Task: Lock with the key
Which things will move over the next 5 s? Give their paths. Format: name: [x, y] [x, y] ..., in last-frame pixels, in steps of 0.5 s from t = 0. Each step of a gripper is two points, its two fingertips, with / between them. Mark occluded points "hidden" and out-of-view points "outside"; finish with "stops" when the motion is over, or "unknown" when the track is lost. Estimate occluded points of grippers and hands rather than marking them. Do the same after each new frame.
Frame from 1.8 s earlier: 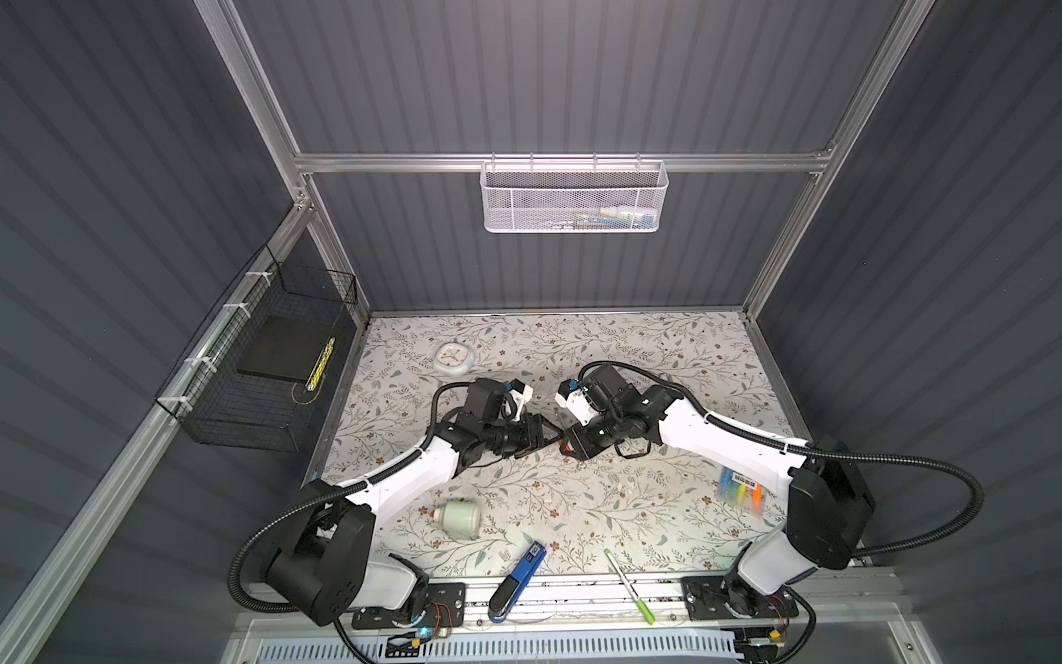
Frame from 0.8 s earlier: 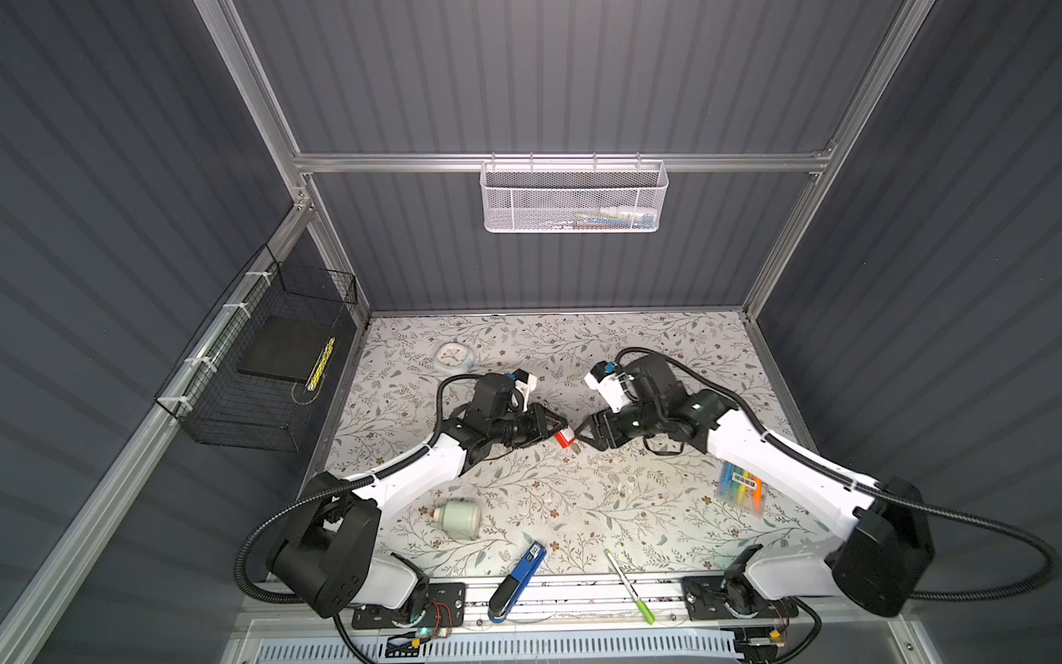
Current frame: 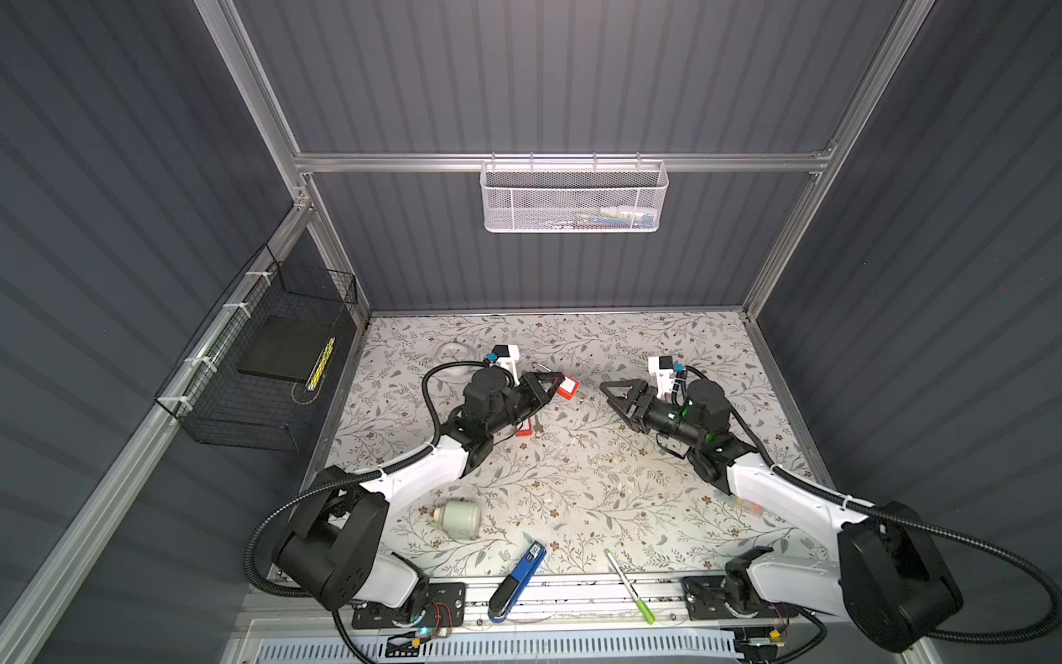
robot's left gripper: [559, 380]/[562, 376] [557, 371]/[560, 367] [558, 368]/[560, 365] [551, 372]/[561, 360] [519, 368]/[530, 354] [537, 365]/[546, 353] [540, 362]/[545, 354] [541, 359]/[541, 359] [546, 358]/[546, 358] [553, 368]/[557, 363] [556, 368]/[557, 366]
robot's right gripper: [601, 386]/[608, 399] [578, 378]/[580, 392] [567, 373]/[565, 380] [566, 373]/[565, 377] [573, 375]/[572, 379] [569, 381]/[569, 385] [569, 383]/[569, 386] [569, 381]/[568, 385] [564, 377]/[564, 380] stops

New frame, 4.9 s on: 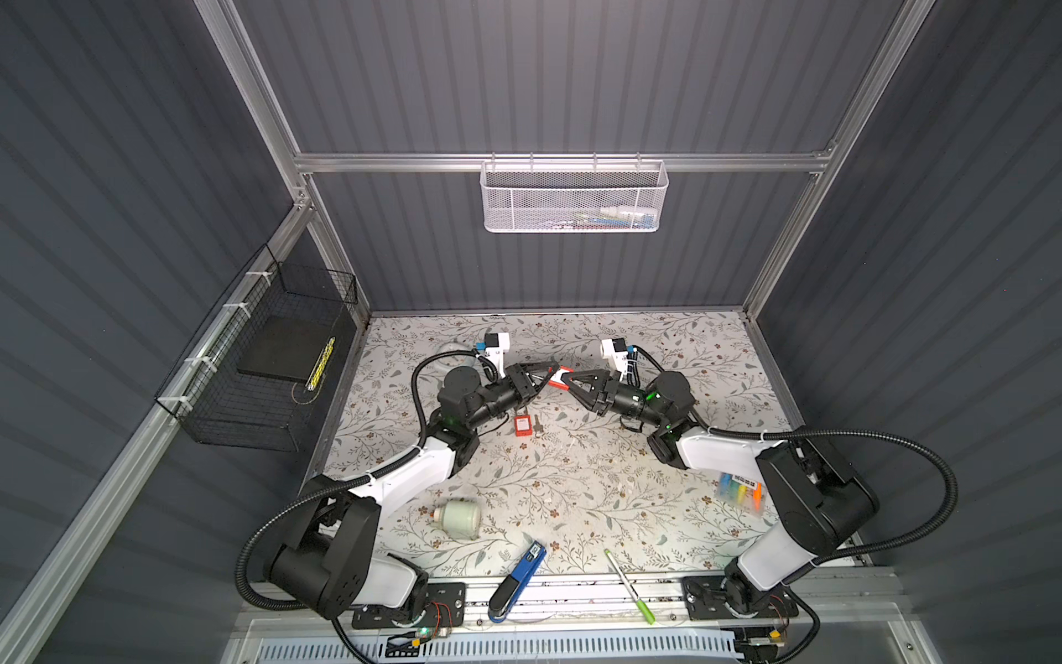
red padlock: [556, 377] [556, 378] [556, 378] [557, 382] [556, 382] [556, 382] [556, 381] [557, 381] [552, 378] [549, 385] [551, 413]
small silver key: hidden hidden [576, 383] [577, 388] [577, 387] [577, 387] [577, 386] [578, 386] [590, 392] [602, 396] [611, 399]
robot's left gripper: [556, 369]/[558, 366] [556, 369]/[558, 366] [556, 369]/[558, 366] [556, 371]/[558, 368] [555, 371]/[558, 368] [555, 371]/[558, 368] [555, 371]/[558, 368] [556, 369]/[558, 366] [553, 370]/[555, 367] [548, 367]/[550, 365] [557, 411]/[563, 409]
robot's right gripper: [561, 378]/[560, 381] [567, 377]/[565, 385] [573, 377]/[571, 386] [575, 391]/[573, 400] [584, 396]/[585, 403] [594, 381]/[594, 385] [581, 380]/[580, 383] [580, 381]/[580, 382] [595, 389]/[594, 390] [608, 394]/[608, 394] [616, 396]/[616, 396]

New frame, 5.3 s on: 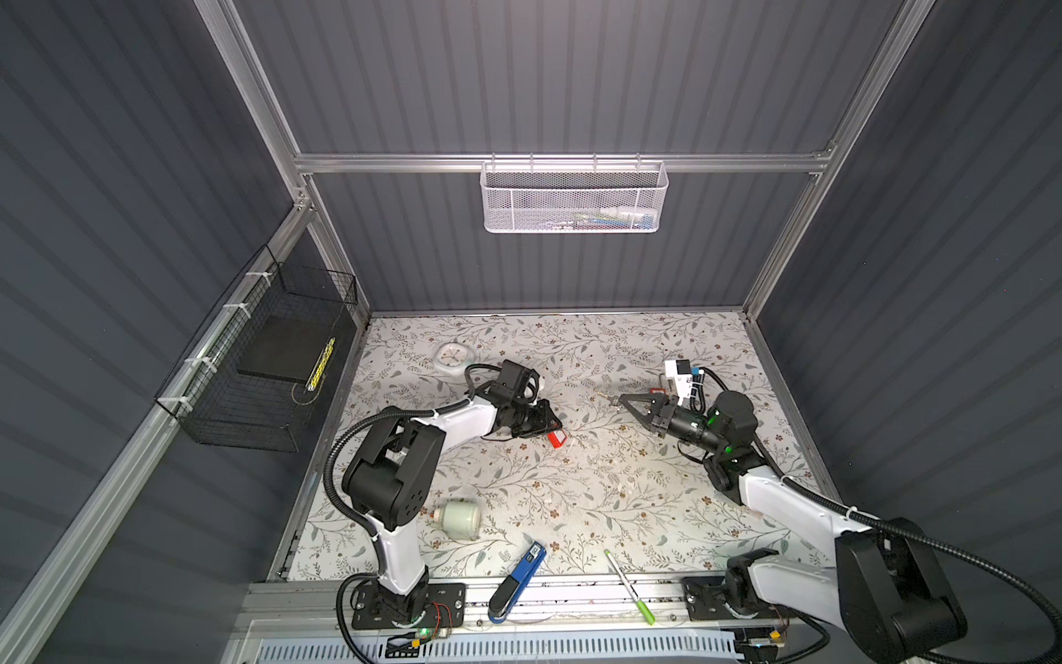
small silver key: [617, 402] [619, 405] [620, 406] [621, 408] [623, 409] [624, 410] [628, 410] [629, 410] [629, 410] [622, 415] [610, 422]
robot's left gripper: [554, 427]/[560, 425] [557, 423]/[563, 422] [557, 420]/[566, 418] [551, 414]/[570, 412] [555, 409]/[575, 406] [549, 403]/[572, 402] [555, 418]/[581, 422] [562, 440]/[589, 445] [565, 444]/[592, 448] [562, 445]/[590, 449] [556, 438]/[584, 442]
robot's right gripper: [621, 398]/[621, 398] [623, 403]/[623, 404] [624, 406]/[624, 406] [626, 407]/[626, 407] [628, 410]/[628, 411] [629, 410]/[630, 410] stops

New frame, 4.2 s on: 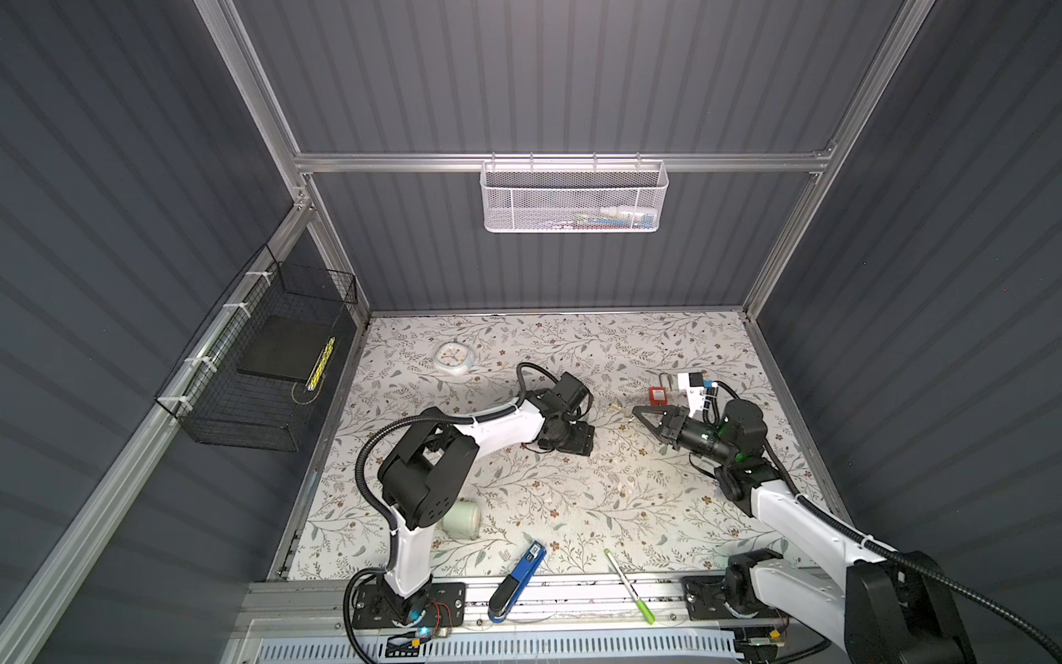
small silver key: [629, 410] [617, 418] [606, 426] [594, 433] [587, 428] stops
robot's left gripper: [563, 444]/[591, 448] [562, 445]/[590, 449] [551, 422]/[581, 426] [523, 423]/[553, 424] [519, 425]/[549, 426] [517, 429]/[547, 429] [516, 430]/[547, 430] [516, 430]/[547, 430] [516, 429]/[547, 430] [520, 430]/[550, 430] [526, 428]/[556, 427]
robot's right gripper: [635, 410]/[635, 410] [635, 410]/[635, 411] [636, 418]/[637, 419] [610, 436]/[610, 437] [595, 428]/[595, 429] [594, 428]/[595, 429] [596, 421]/[606, 438] [582, 419]/[595, 436] [575, 420]/[587, 436] [607, 407]/[623, 423] [649, 402]/[678, 408]

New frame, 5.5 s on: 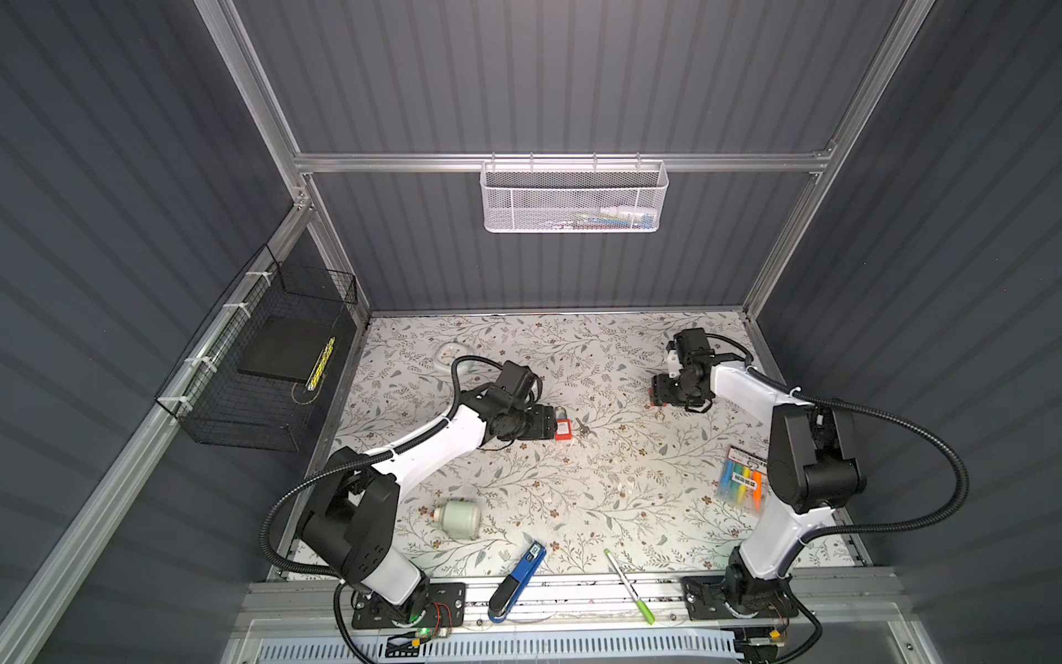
red padlock: [659, 393] [659, 393] [659, 393] [655, 393] [616, 411] [586, 423] [580, 423] stops
robot's left gripper: [527, 429]/[556, 428] [529, 427]/[558, 426] [530, 427]/[560, 425] [547, 424]/[575, 419] [564, 423]/[586, 413] [569, 422]/[586, 413] [577, 420]/[586, 416] stops
robot's right gripper: [651, 398]/[677, 399] [648, 396]/[670, 396] [650, 398]/[666, 398] [650, 399]/[665, 398] [599, 425]/[612, 421] [586, 433]/[598, 428] [577, 429]/[589, 424] stops

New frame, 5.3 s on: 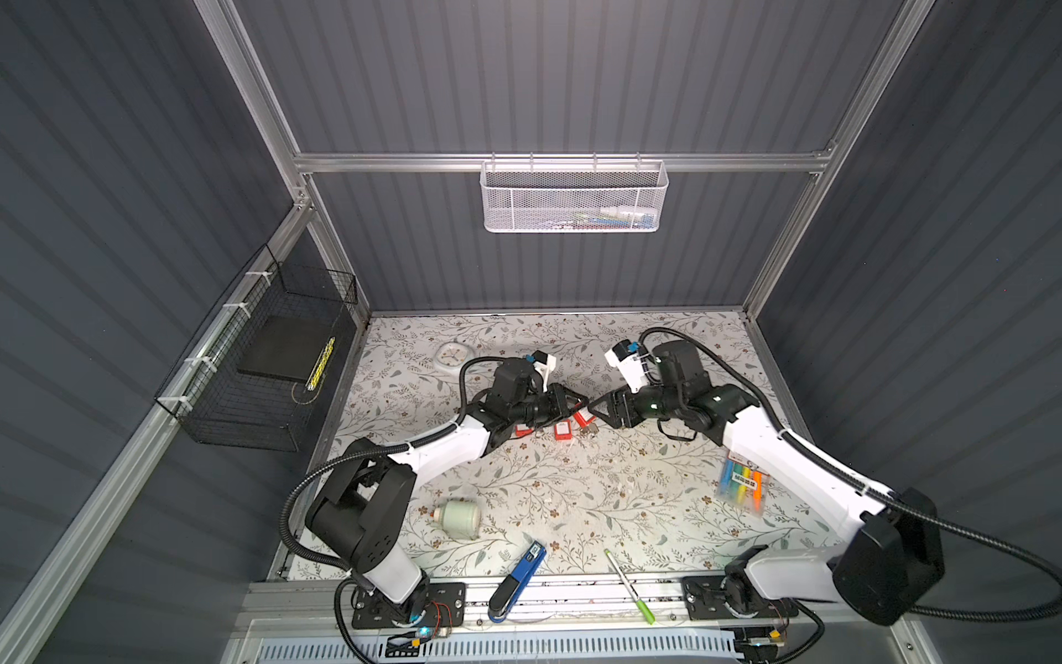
red padlock: [579, 413] [589, 383] [589, 366] [587, 364] [587, 364] [585, 364] [584, 365] stops
robot's left gripper: [583, 404]/[588, 402] [593, 373]/[595, 370] [590, 354]/[591, 352] [589, 352]/[590, 350] [589, 352]/[590, 350] [579, 352]/[583, 343] [554, 352]/[558, 342] stops
robot's right gripper: [588, 409]/[607, 399] [602, 378]/[616, 384] [609, 361]/[613, 372] [597, 363]/[598, 372] [591, 365]/[591, 369] [590, 368]/[591, 371] [592, 370]/[592, 373] [590, 375]/[590, 378] [590, 376]/[589, 379] [586, 373]/[586, 376] [583, 370]/[583, 372]

